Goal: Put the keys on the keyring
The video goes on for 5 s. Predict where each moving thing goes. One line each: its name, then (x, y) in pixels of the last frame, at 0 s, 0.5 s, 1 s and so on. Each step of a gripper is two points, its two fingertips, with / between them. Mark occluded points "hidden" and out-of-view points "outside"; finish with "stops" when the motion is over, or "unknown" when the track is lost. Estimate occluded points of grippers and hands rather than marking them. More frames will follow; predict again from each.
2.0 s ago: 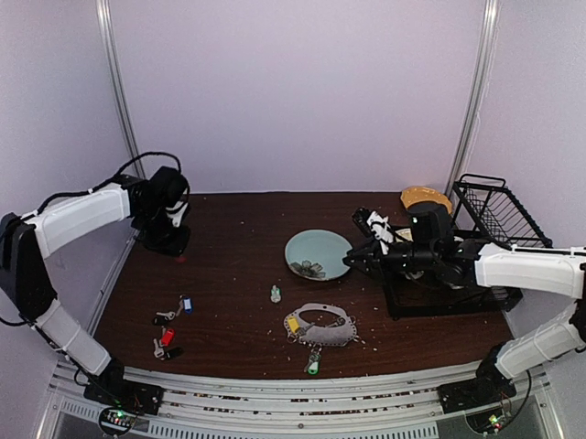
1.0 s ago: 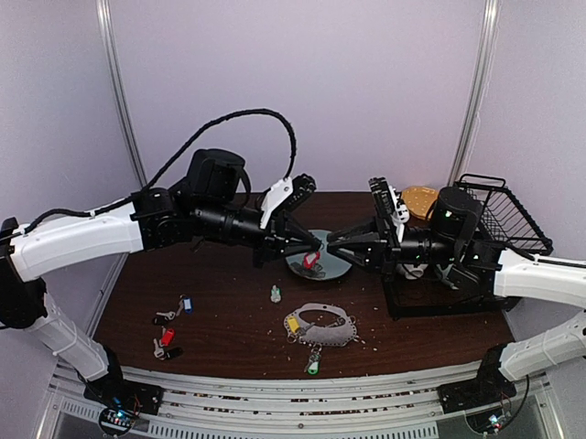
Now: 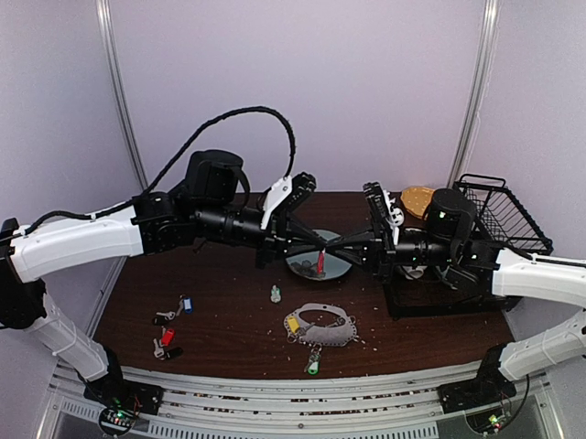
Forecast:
key with red tag: (321, 258) (330, 267) (354, 308) (354, 321) (327, 300) (341, 289) (342, 291) (345, 294) (351, 296) stops
large grey keyring with tagged keys: (320, 328) (320, 328) (320, 328) (315, 328) (296, 326) (292, 327) (291, 327) (291, 327) (291, 327) (291, 327) (302, 314)
robot's left gripper: (324, 246)/(324, 246) (316, 231)/(322, 255) (285, 284)/(295, 294) (302, 291)/(310, 302) (280, 300)/(286, 310) (291, 322)/(289, 332) (310, 308)/(309, 321) (317, 298)/(319, 310) (326, 312)/(324, 321) (324, 327)/(322, 331) (318, 317)/(318, 317)
robot's right gripper: (326, 247)/(326, 247) (340, 236)/(340, 236) (360, 299)/(360, 299) (365, 330)/(365, 330) (328, 304)/(328, 304) (344, 285)/(344, 285) (350, 283)/(350, 283) (354, 285)/(355, 285) stops

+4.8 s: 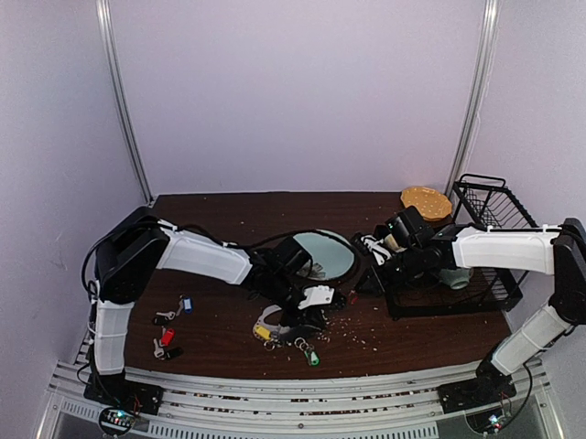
key with red tag: (353, 295) (348, 288) (350, 286) (345, 282) (342, 302) (328, 349) (327, 345) stops
large grey keyring with tagged keys: (291, 327) (320, 293) (292, 285) (306, 275) (316, 283) (295, 282) (292, 288) (298, 283) stops
robot's left gripper: (323, 328)/(323, 328) (316, 275)/(316, 275) (312, 253)/(312, 253) (307, 249)/(307, 249) (304, 249)/(304, 249) (290, 262)/(290, 262) (288, 270)/(288, 270) (295, 259)/(295, 259) stops
robot's right gripper: (357, 289)/(357, 289) (353, 281)/(353, 281) (353, 275)/(353, 275) (353, 273)/(353, 273) (346, 295)/(346, 295) (336, 343)/(336, 343) (335, 333)/(342, 328) (334, 268)/(337, 253) (311, 257)/(313, 247) (303, 261)/(304, 252) (303, 258)/(304, 255)

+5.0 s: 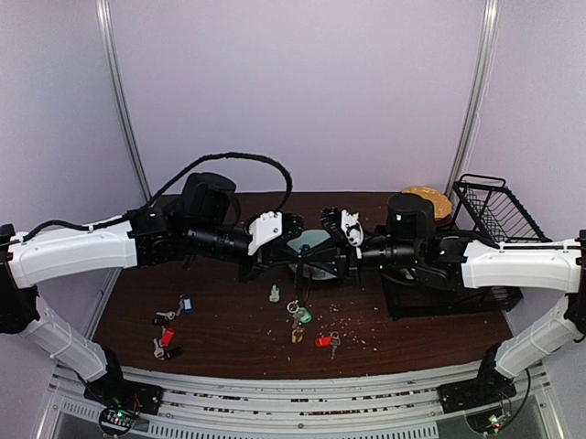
large grey keyring with tagged keys: (301, 283) (299, 283) (298, 283) (300, 283) (300, 283) (298, 278) (301, 269) (306, 266) (307, 270) (304, 262) (295, 270)
robot's left gripper: (299, 259)/(299, 259) (298, 259)/(298, 259) (297, 259)/(297, 259) (298, 259)/(298, 259) (298, 258)/(298, 258) (291, 246)/(293, 268) (287, 240)/(289, 252) (300, 243)/(302, 252) (304, 241)/(304, 242) (302, 237)/(302, 237) (292, 258)/(292, 258)
robot's right gripper: (303, 258)/(303, 255) (303, 258)/(303, 256) (301, 262)/(302, 258) (301, 261)/(302, 258) (301, 259)/(301, 259) (303, 251)/(303, 251) (311, 238)/(311, 238) (311, 235)/(311, 235) (311, 236)/(311, 236) (314, 250)/(317, 234) (308, 256)/(310, 244)

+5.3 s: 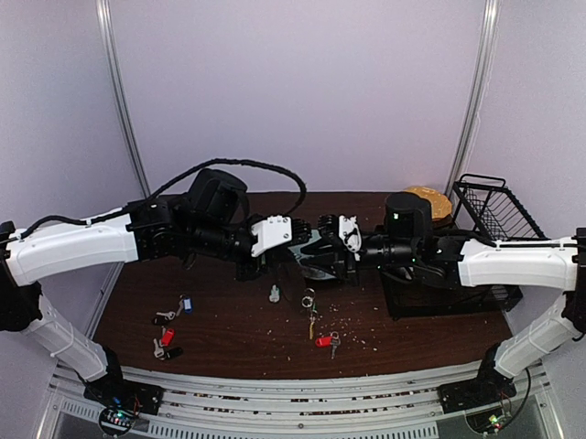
large grey keyring with tagged keys: (297, 277) (297, 281) (302, 276) (304, 269) (313, 270) (307, 270) stops
robot's left gripper: (292, 258)/(292, 258) (294, 259)/(294, 259) (284, 245)/(288, 266) (292, 230)/(295, 244) (304, 240)/(305, 249) (305, 241)/(305, 243) (303, 230)/(305, 241) (304, 234)/(306, 245) (297, 243)/(300, 257) (294, 236)/(296, 253) (299, 233)/(300, 242)
robot's right gripper: (301, 261)/(302, 252) (299, 260)/(299, 255) (302, 256)/(302, 256) (310, 239)/(310, 239) stops

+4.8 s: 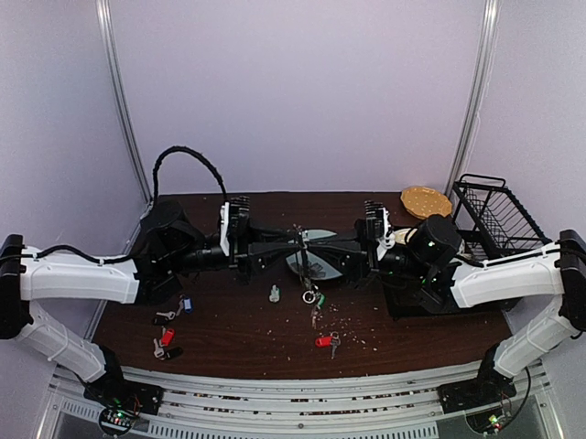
large grey keyring with tagged keys: (305, 269) (306, 267) (307, 268) (300, 278) stops
robot's left gripper: (296, 234)/(298, 245) (302, 234)/(303, 242) (305, 241)/(305, 241) (291, 244)/(291, 244) (293, 256)/(293, 256) (293, 256)/(293, 256) (293, 254)/(293, 254) (292, 256)/(292, 256) (293, 257)/(293, 257) (293, 247)/(295, 256) (290, 242)/(293, 250)
robot's right gripper: (309, 244)/(309, 244) (310, 241)/(310, 241) (310, 243)/(311, 238) (322, 251)/(324, 237) (313, 258)/(314, 246) (304, 265)/(304, 258) (305, 257)/(306, 249) (305, 256)/(305, 254) (303, 256)/(303, 256) (303, 250)/(303, 250) (303, 249)/(303, 249)

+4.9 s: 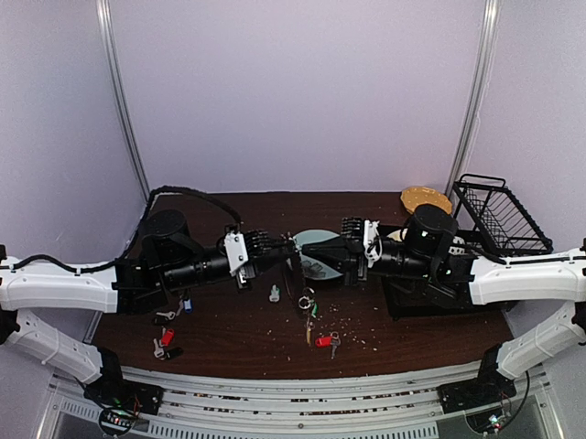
key with red tag: (327, 342) (327, 342) (327, 342) (327, 342) (327, 342) (327, 342) (327, 342) (329, 343) (353, 278) (342, 279) (331, 292)
large grey keyring with tagged keys: (297, 278) (299, 274) (296, 267) (292, 280) (289, 284) (287, 280) (286, 281) (283, 290) (297, 286) (312, 299) (309, 305)
robot's left gripper: (290, 242)/(293, 251) (292, 245)/(293, 249) (294, 247)/(294, 247) (288, 258)/(288, 258) (281, 259)/(281, 259) (278, 262)/(278, 262) (278, 262)/(278, 262) (279, 265)/(279, 265) (291, 269)/(291, 269) (305, 279)/(305, 279) (308, 283)/(308, 283)
robot's right gripper: (303, 249)/(303, 249) (303, 249)/(303, 249) (304, 250)/(305, 244) (327, 253)/(332, 238) (342, 320)/(352, 314) (337, 334)/(343, 332) (335, 335)/(338, 334) (337, 329)/(337, 329) (362, 265)/(362, 265) (348, 272)/(348, 272) (335, 288)/(335, 288)

